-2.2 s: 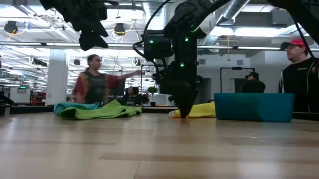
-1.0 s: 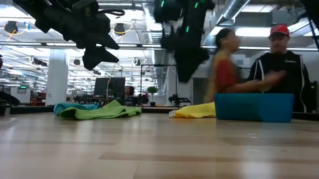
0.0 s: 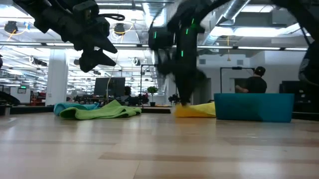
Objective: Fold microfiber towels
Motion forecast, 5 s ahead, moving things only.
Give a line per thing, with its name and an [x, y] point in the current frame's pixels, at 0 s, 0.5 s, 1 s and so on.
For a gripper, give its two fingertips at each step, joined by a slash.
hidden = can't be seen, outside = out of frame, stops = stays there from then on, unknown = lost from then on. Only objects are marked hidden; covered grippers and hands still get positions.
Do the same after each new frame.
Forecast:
yellow microfiber towel: [197, 110] [183, 98] [175, 94] [175, 92] [171, 80] [159, 82] [156, 92] [162, 93] [164, 93] [164, 87] [161, 70]
blue plastic bin: [254, 107] [248, 107] [245, 107] [244, 107] [243, 107] [237, 107] stops
robot's left gripper: [116, 63]/[117, 52] [136, 61]/[139, 51] [152, 78]/[158, 70] [165, 79]/[173, 70] [123, 60]/[126, 49] [124, 47]/[128, 35] [125, 75]/[136, 64] [139, 80]/[151, 69] [181, 87]/[192, 91] [181, 119]/[189, 125] [166, 98]/[167, 98]
robot's right gripper: [186, 103]/[186, 103] [179, 61]/[179, 61] [167, 52]/[167, 52] [160, 44]/[160, 44] [169, 3]/[169, 3] [153, 8]/[153, 8] [158, 43]/[158, 43] [198, 52]/[198, 52] [194, 47]/[194, 47] [198, 41]/[198, 41] [207, 40]/[207, 40]

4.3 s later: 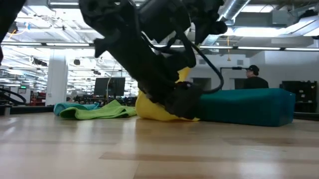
yellow microfiber towel: [165, 93] [162, 77] [159, 60] [152, 51] [141, 55] [141, 72] [156, 93] [170, 92] [165, 73] [160, 60] [159, 61]
blue plastic bin: [236, 107] [236, 107] [236, 107] [244, 107] [258, 108] [260, 108] [257, 108] [249, 107] [243, 107] stops
robot's left gripper: [183, 110]/[193, 116] [178, 124]/[179, 124] [126, 22]/[126, 22] outside outside outside [126, 45]/[126, 45] [148, 50]/[148, 50] [143, 1]/[143, 1] outside [128, 7]/[128, 7]
robot's right gripper: [198, 43]/[198, 43] [200, 39]/[200, 39] [212, 32]/[212, 32] outside outside [281, 30]/[281, 31] [284, 109]/[284, 109] [251, 88]/[251, 87] [231, 29]/[231, 29] [219, 2]/[219, 2] [208, 3]/[208, 4]

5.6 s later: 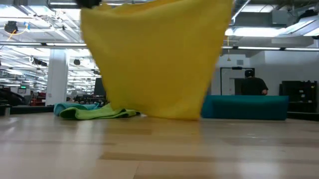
yellow microfiber towel: [157, 55] [159, 77] [149, 98] [149, 110] [155, 113] [155, 113] [155, 113] [153, 111] [150, 112] [142, 117] [143, 119]
robot's left gripper: [89, 10]/[89, 10] [8, 32]/[8, 32] [63, 68]/[63, 68] [77, 84]/[77, 84] [88, 83]/[85, 82] [100, 89]/[92, 88] [96, 102]/[94, 102] [102, 90]/[102, 90] [107, 90]/[107, 90] [110, 89]/[109, 89] [104, 72]/[100, 67]
robot's right gripper: outside outside [241, 61]/[241, 62] [221, 69]/[221, 69] [215, 69]/[216, 69] [214, 70]/[215, 70] [213, 70]/[213, 70] [220, 72]/[220, 72] [228, 86]/[229, 86] [219, 88]/[225, 87] [213, 64]/[223, 66]

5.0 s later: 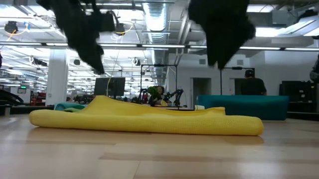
yellow microfiber towel: [143, 119] [143, 119] [146, 119] [145, 121] [146, 123] [154, 124] [152, 125] stops
robot's left gripper: [104, 72]/[100, 67] [95, 62]/[92, 57] [56, 130]/[56, 130] [43, 140]/[43, 140] [40, 134]/[40, 134] [13, 131]/[13, 131] [101, 45]/[101, 45] [114, 91]/[114, 91] [122, 107]/[122, 107] [116, 113]/[116, 113] [112, 116]/[112, 116]
robot's right gripper: [213, 64]/[223, 66] [230, 91]/[233, 91] [251, 121]/[251, 120] [273, 104]/[272, 104] [233, 140]/[233, 139] [268, 117]/[268, 116] [207, 70]/[207, 70] [194, 104]/[195, 104] [196, 117]/[197, 117] [193, 88]/[193, 88] [224, 118]/[225, 118]

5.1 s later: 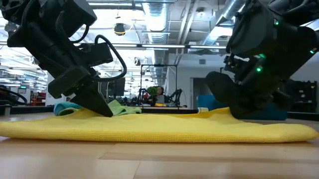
robot's left gripper: [112, 116]/[112, 116] [114, 114]/[114, 114] [113, 114]/[113, 114] [121, 78]/[121, 78] [115, 125]/[115, 125] [114, 102]/[114, 102] [80, 42]/[80, 42] outside [8, 135]/[8, 135] [28, 107]/[28, 107] [103, 80]/[103, 80]
robot's right gripper: [225, 120]/[226, 120] [212, 90]/[212, 91] [213, 124]/[213, 124] [206, 77]/[206, 78] [209, 122]/[209, 122] [205, 69]/[205, 69] [232, 114]/[233, 115] [239, 127]/[239, 127] [266, 102]/[266, 102] [279, 99]/[278, 100] [290, 134]/[289, 135]

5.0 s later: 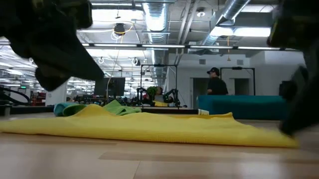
yellow microfiber towel: [151, 128] [153, 129] [153, 129] [153, 129] [152, 129] [152, 129] [152, 129] [151, 129] [151, 129] [143, 120] [131, 111]
robot's left gripper: [103, 80]/[103, 80] [117, 64]/[117, 64] [197, 56]/[197, 56] [213, 123]/[213, 123] [204, 137]/[204, 137] [181, 101]/[181, 101] [172, 127]/[172, 127] [171, 126]/[171, 126] [169, 142]/[169, 142] [165, 145]/[165, 145] [152, 107]/[152, 107]
robot's right gripper: [290, 134]/[289, 135] [287, 95]/[286, 96] [287, 72]/[279, 75] [303, 94]/[273, 96] [317, 161]/[285, 149] [300, 159]/[292, 156] [300, 156]/[293, 154] [299, 156]/[293, 154] [296, 153]/[289, 151] [223, 81]/[222, 81] [170, 65]/[170, 65]

